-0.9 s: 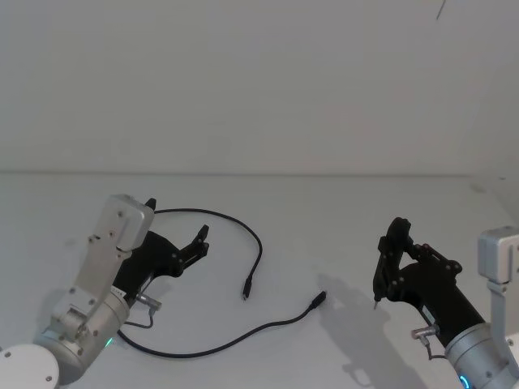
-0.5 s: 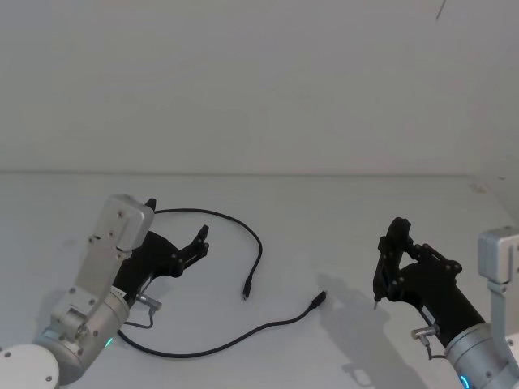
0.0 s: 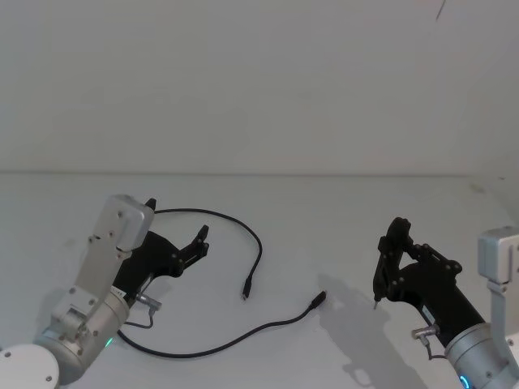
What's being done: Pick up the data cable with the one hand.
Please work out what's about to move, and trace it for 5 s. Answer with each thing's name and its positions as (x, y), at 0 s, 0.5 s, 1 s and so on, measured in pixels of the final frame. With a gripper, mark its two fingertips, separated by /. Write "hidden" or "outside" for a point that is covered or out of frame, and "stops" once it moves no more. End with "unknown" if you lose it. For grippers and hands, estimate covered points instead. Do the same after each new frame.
black test pen: (388, 259) (388, 259) (388, 259) (388, 259) (388, 256) (388, 256) (388, 257) (388, 258) (388, 259) (390, 224) (386, 188)
robot's left gripper: (156, 198)/(207, 226) (167, 201)/(216, 230) (200, 222)/(245, 258) (230, 260)/(269, 301) (250, 275)/(285, 315) (255, 292)/(288, 331) (257, 302)/(288, 338) (264, 313)/(281, 332) (268, 322)/(271, 325) (271, 314)/(273, 317) (274, 300)/(276, 303)
robot's right gripper: (385, 237)/(401, 233) (385, 237)/(401, 233) (385, 237)/(401, 233) (385, 237)/(401, 233) (385, 237)/(401, 233) (385, 237)/(401, 233) (385, 237)/(401, 233) (385, 237)/(401, 233) (385, 237)/(401, 233) (389, 202)/(405, 198) (386, 157)/(402, 155)

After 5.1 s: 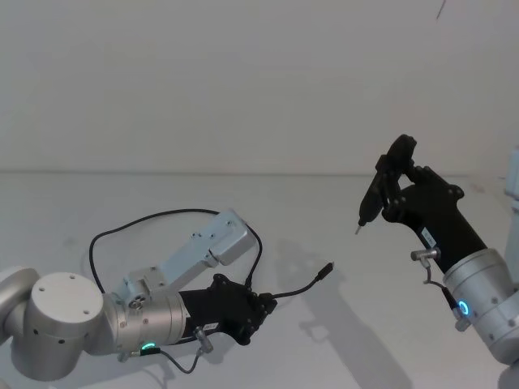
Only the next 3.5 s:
black test pen: (384, 181) (373, 183) (363, 190) (359, 198) (359, 203) stops
robot's right gripper: (385, 154)/(401, 152) (372, 157)/(388, 155) (362, 164)/(377, 162) (359, 174)/(374, 172) (358, 178)/(373, 176) stops

